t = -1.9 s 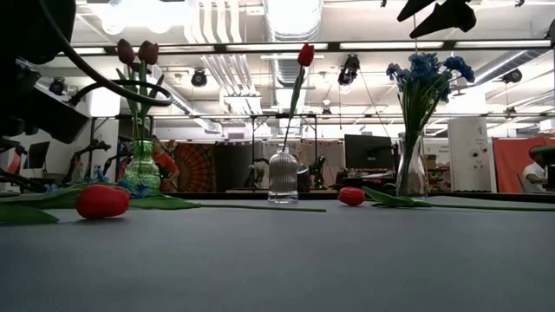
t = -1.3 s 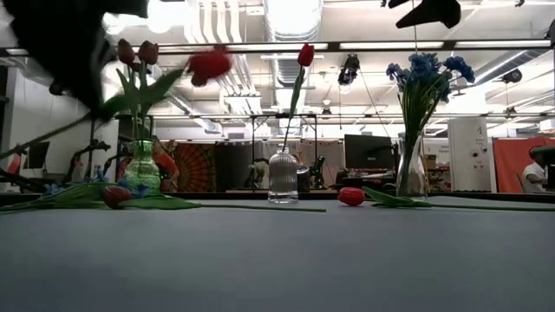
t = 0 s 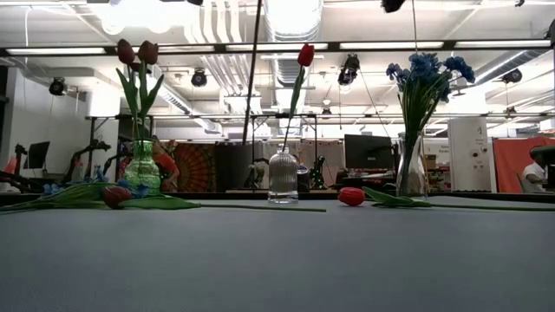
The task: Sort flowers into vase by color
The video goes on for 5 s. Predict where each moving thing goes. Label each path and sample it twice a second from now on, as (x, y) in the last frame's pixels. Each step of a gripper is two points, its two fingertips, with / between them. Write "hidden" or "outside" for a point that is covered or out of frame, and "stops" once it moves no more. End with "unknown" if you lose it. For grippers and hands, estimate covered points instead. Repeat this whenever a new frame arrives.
red tulip: (256, 33) (260, 33) (265, 28) (275, 23) (283, 33) (281, 33) (275, 31) (269, 28) (263, 25) (265, 32) (269, 41)
robot's left gripper: outside outside outside outside outside outside (228, 3)/outside (174, 6)/outside (92, 84)/(82, 73) (92, 85)/(82, 74) (95, 85)/(86, 77)
robot's right gripper: outside outside outside outside outside outside outside outside outside (259, 15)/(259, 16) (268, 35)/(269, 35)

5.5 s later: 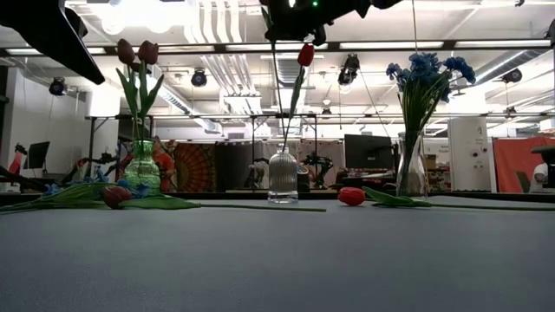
red tulip: (273, 50) (271, 70) (272, 73) (272, 80) (270, 94) (269, 107) stops
robot's left gripper: (101, 81)/(93, 73) (101, 81)/(93, 74) (101, 81)/(93, 74) (101, 81)/(94, 74) (101, 81)/(94, 74) (101, 81)/(94, 74) (104, 80)/(98, 73) (168, 66)/(166, 60) (195, 126)/(193, 130) (189, 187)/(185, 198) (158, 172)/(152, 181)
robot's right gripper: (268, 36)/(268, 36) (263, 46)/(264, 46) (264, 51)/(265, 51) (264, 53)/(265, 53) (265, 55)/(269, 56) (263, 53)/(272, 56) (263, 42)/(274, 47) outside outside outside (311, 51)/(309, 60)

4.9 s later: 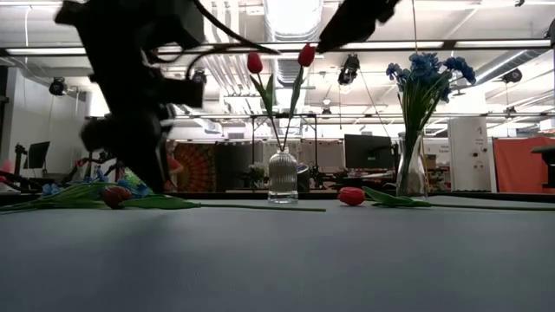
dark maroon tulip: (191, 204) (191, 204) (191, 204) (191, 204) (189, 204) (203, 168) (260, 90) (309, 24) (320, 3) (315, 3) (315, 3)
robot's left gripper: (167, 181)/(162, 191) (154, 109)/(150, 109) (143, 37)/(142, 30) (145, 31)/(146, 24) (147, 26)/(150, 19) (148, 23)/(152, 15) (157, 2)/outside outside outside outside outside
robot's right gripper: (324, 41)/(320, 50) (268, 108)/(271, 110) (214, 166)/(222, 163) (196, 199)/(206, 194) (199, 212)/(200, 211) (208, 182)/(208, 182) (264, 82)/(264, 82) outside outside outside outside

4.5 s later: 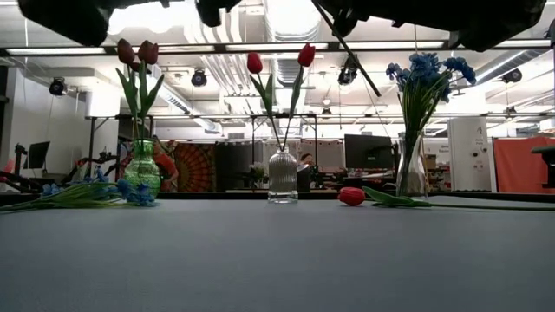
dark maroon tulip: (315, 3) (315, 3) (315, 3) (255, 8) (217, 9) (184, 10) (167, 18) (157, 31) (169, 42) (166, 47) (164, 52)
robot's left gripper: outside outside outside outside (212, 5)/(213, 4) outside outside (167, 9)/(168, 9) (181, 24)/(182, 24) (178, 34)/(178, 34) (177, 38)/(177, 38)
robot's right gripper: outside outside outside outside outside/(324, 6) outside/(322, 8) outside/(321, 9) (320, 1)/(320, 15) (304, 32)/(306, 44) stops

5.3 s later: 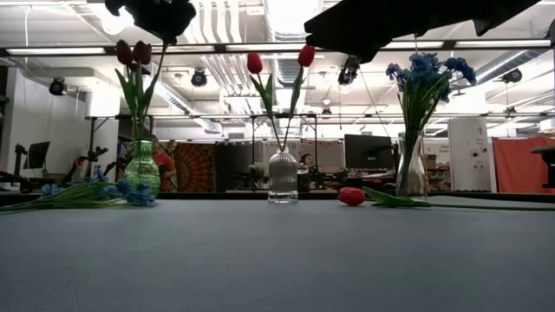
dark maroon tulip: (163, 55) (163, 62) (162, 69) (169, 70) (165, 73) (165, 75) (164, 83) (163, 113) stops
robot's left gripper: (173, 42)/(174, 42) (174, 44)/(174, 44) (173, 55)/(174, 56) (179, 56)/(180, 56) (175, 60)/(176, 60) (174, 61)/(176, 61) (171, 60)/(176, 61) (169, 60)/(177, 61) (173, 50)/(186, 51) (174, 22)/(186, 21) outside
robot's right gripper: (305, 29)/(306, 41) (305, 30)/(306, 41) (305, 30)/(306, 41) (305, 30)/(306, 41) (305, 30)/(306, 41) (305, 30)/(306, 41) (305, 30)/(306, 41) (305, 30)/(306, 41) (305, 30)/(306, 41) (305, 29)/(306, 42) (329, 73)/(332, 84)

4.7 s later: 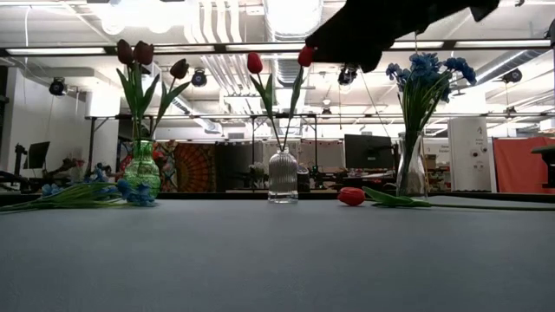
red tulip: (421, 203) (421, 203) (421, 203) (421, 203) (419, 203) (417, 203) (399, 178) (320, 56) (296, 41) (287, 54) (278, 67)
robot's left gripper: outside outside (129, 12)/outside (162, 92)/(149, 90) (214, 119)/(206, 115) (216, 118)/(209, 114) (216, 118)/(210, 114) (230, 123)/(228, 121) (228, 126)/(226, 128) (192, 146)/(189, 148) (170, 159)/(169, 160)
robot's right gripper: (307, 45)/(309, 57) (363, 104)/(364, 110) (401, 152)/(405, 151) (387, 178)/(393, 176) (395, 211)/(400, 205) (396, 213)/(398, 211) (386, 195)/(386, 195) (297, 47)/(297, 47) (281, 3)/(281, 3) (269, 20)/(269, 20) (273, 32)/(273, 32)

